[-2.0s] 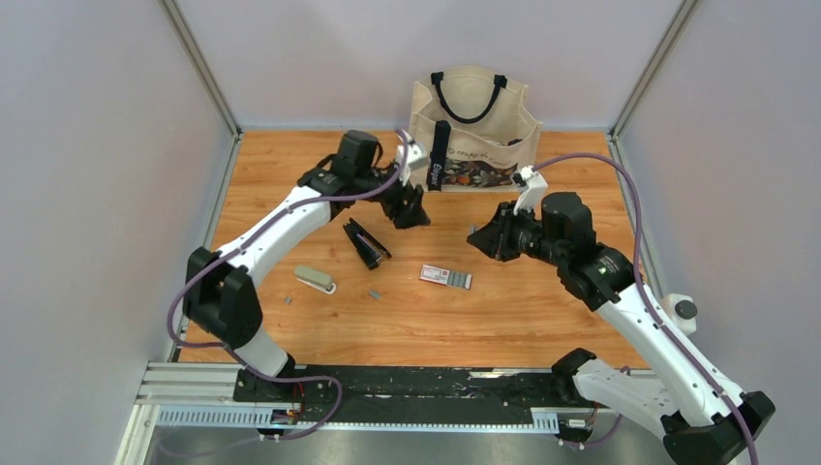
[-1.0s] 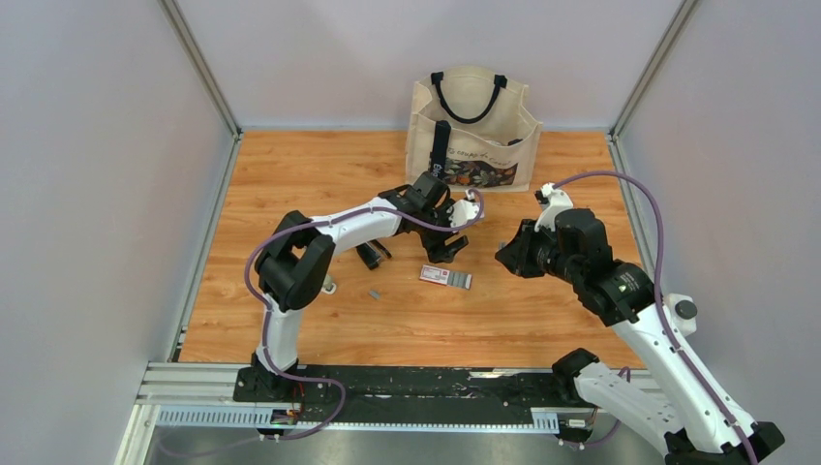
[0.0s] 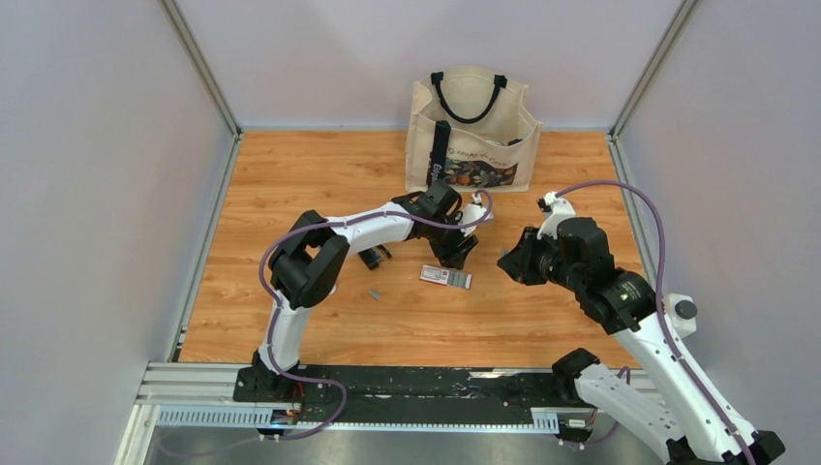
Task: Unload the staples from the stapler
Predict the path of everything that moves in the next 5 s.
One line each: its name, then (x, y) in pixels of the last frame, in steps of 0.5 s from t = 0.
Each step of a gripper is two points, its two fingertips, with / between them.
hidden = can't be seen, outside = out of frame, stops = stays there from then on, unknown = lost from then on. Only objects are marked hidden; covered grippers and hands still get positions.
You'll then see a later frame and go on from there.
small white staple box: (445, 276) (445, 276) (445, 276) (445, 279) (440, 286) stops
grey staple strip: (503, 253) (505, 253) (505, 253) (505, 253) (505, 253) (507, 257) (493, 274) (485, 274) (470, 284) hidden hidden
robot's left gripper: (457, 255)/(464, 268) (452, 250)/(461, 259) (449, 255)/(458, 265) (449, 262)/(459, 272) (444, 271)/(453, 282) (433, 269)/(444, 278) (422, 267)/(434, 272) (420, 275)/(432, 280) (417, 275)/(429, 280) (394, 228)/(415, 237) (366, 221)/(386, 231)
robot's right gripper: (500, 262)/(503, 262) (501, 262)/(505, 262) (502, 263)/(506, 262) (503, 263)/(506, 262) (502, 263)/(506, 263) (503, 265)/(507, 265) (490, 281)/(493, 281) (482, 282)/(485, 282) (469, 290)/(472, 290) (446, 289)/(450, 289) (440, 283)/(443, 283)

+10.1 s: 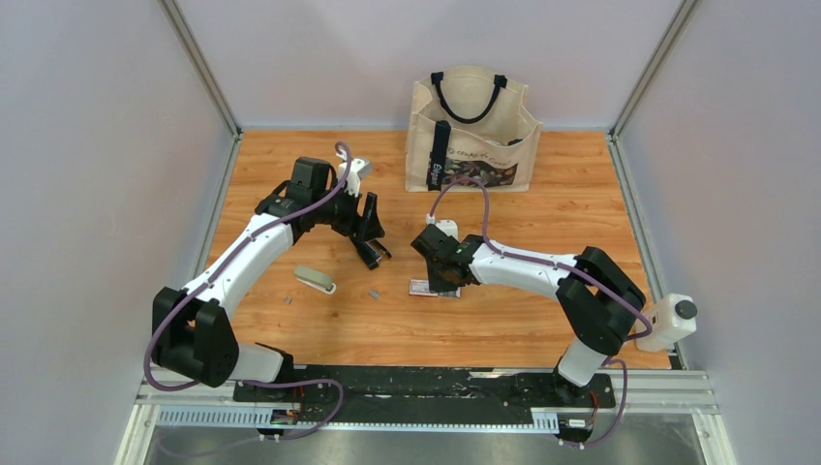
robot's right gripper: (438, 288)/(438, 288) (435, 284)/(444, 283) (440, 284)/(447, 283) (437, 287)/(443, 287) (438, 288)/(441, 288) (444, 284)/(446, 284) (471, 267)/(473, 267) (488, 267)/(490, 266) (482, 270)/(487, 268) stops

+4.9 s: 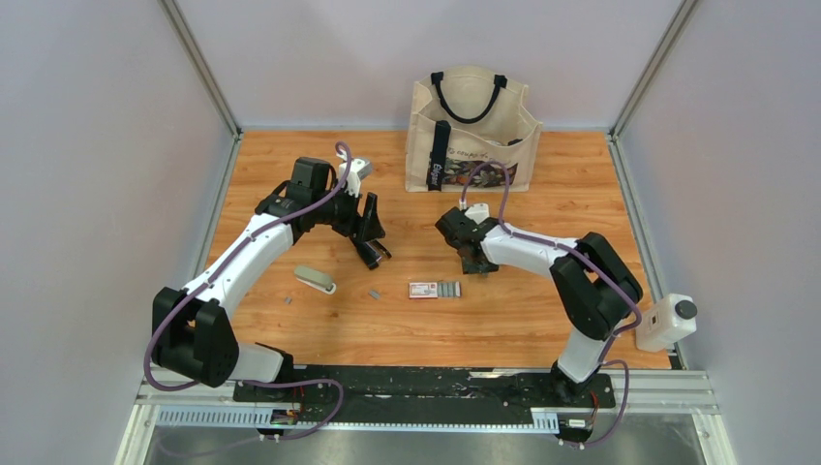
robot's right gripper: (477, 269)/(489, 268) (476, 269)/(488, 268) (477, 268)/(484, 268) (480, 271)/(483, 271) (456, 280)/(459, 280) (441, 289)/(444, 288) (440, 289)/(444, 289) (440, 289)/(443, 289) (439, 287)/(442, 287) (436, 286)/(443, 285) (433, 275)/(443, 274)

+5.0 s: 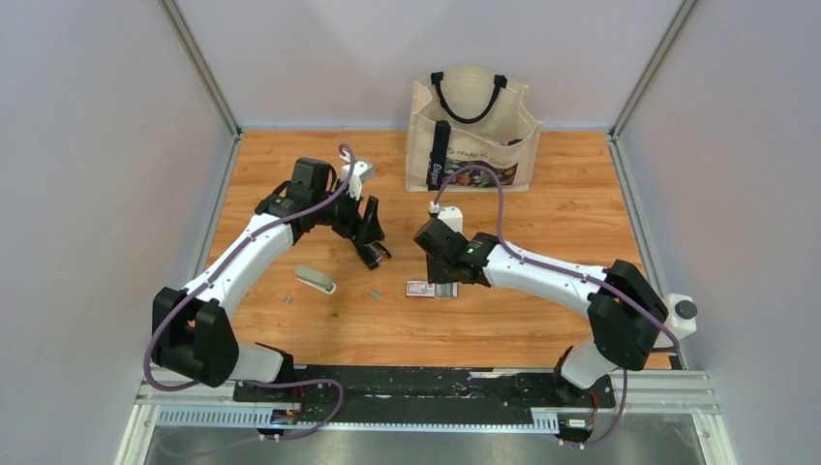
grey staple strip: (375, 294) (375, 294) hidden hidden hidden hidden hidden hidden (423, 227) (426, 210) (427, 208)
robot's left gripper: (366, 224)/(385, 237) (377, 258)/(381, 283) (381, 286)/(372, 310) (380, 289)/(371, 310) (381, 286)/(374, 302) (381, 290)/(376, 302) (380, 295)/(379, 297) (393, 283)/(393, 283) (427, 220)/(427, 220) (432, 191)/(432, 191) (430, 196)/(430, 196)
robot's right gripper: (433, 274)/(444, 273) (465, 254)/(477, 254) (472, 258)/(485, 258) (472, 254)/(484, 255) (474, 258)/(485, 258) (473, 259)/(486, 259) (473, 258)/(485, 259) (471, 254)/(485, 254) (453, 237)/(474, 234) (440, 217)/(453, 214) (432, 209)/(441, 204)

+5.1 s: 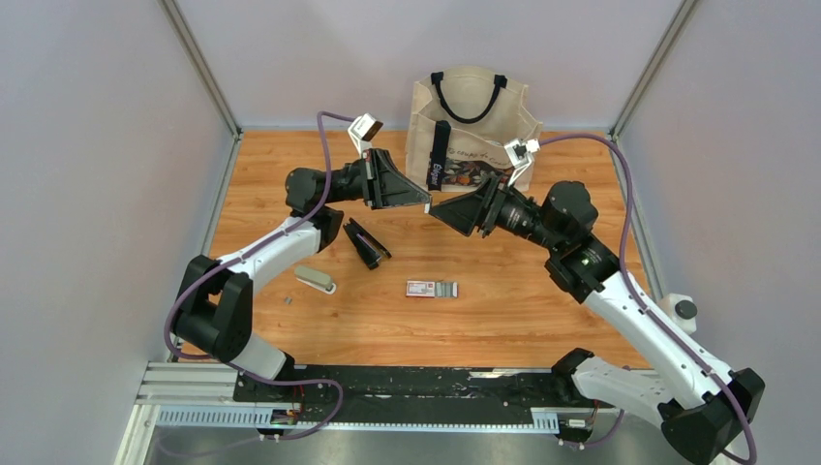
grey staple strip: (427, 208) (427, 208) (427, 208) (430, 208) (440, 224) (448, 265) hidden hidden hidden hidden hidden
robot's left gripper: (430, 196)/(430, 196) (432, 197)/(432, 197) (432, 196)/(432, 196) (435, 197)/(431, 198) (423, 191)/(428, 196) (385, 240)/(400, 252) (380, 255)/(394, 271) (388, 256)/(401, 276) stops
robot's right gripper: (431, 208)/(440, 203) (428, 205)/(433, 203) (428, 204)/(431, 203) (429, 206)/(431, 205) (440, 223)/(443, 223) (447, 273)/(451, 273) (445, 281)/(449, 282) (443, 284)/(447, 284) stops

